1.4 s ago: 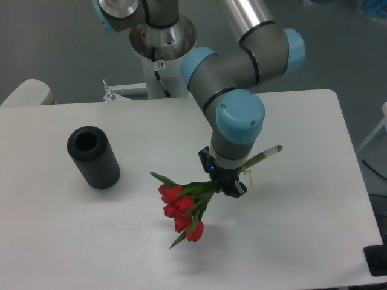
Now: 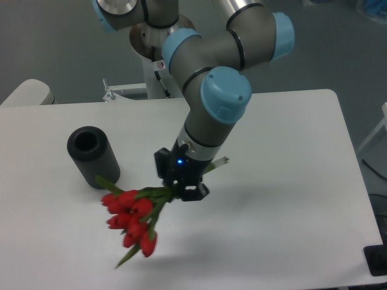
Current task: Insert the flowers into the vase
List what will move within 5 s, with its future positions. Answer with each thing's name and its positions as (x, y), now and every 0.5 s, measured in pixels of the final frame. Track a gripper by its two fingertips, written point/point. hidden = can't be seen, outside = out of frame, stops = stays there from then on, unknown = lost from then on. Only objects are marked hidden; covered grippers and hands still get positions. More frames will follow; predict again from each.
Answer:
red tulip bouquet: (142, 211) (99, 203) (70, 172) (58, 121) (51, 93) (46, 86) (47, 88) (50, 96) (58, 107) (66, 117) (76, 125)
gripper: (171, 197)/(171, 197) (123, 192)/(123, 192) (93, 178)/(93, 178) (74, 137)/(74, 137) (61, 117)/(61, 117) (55, 110)/(55, 110) (56, 113)/(56, 113) (59, 117)/(59, 117) (61, 132)/(60, 129) (67, 142)/(63, 133) (75, 149)/(67, 129)

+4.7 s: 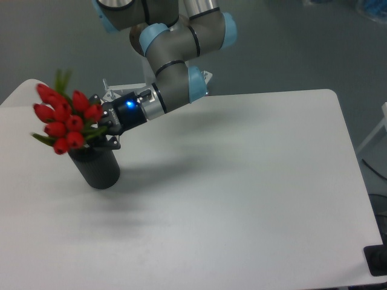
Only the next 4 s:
red tulip bouquet: (70, 122) (80, 128) (86, 131) stops
gripper: (71, 147)/(65, 131) (79, 149)/(69, 127) (88, 152)/(74, 119) (95, 149)/(80, 117) (111, 149)/(93, 119) (144, 148)/(123, 121) (193, 152)/(169, 129) (250, 154)/(225, 133) (272, 152)/(251, 127)

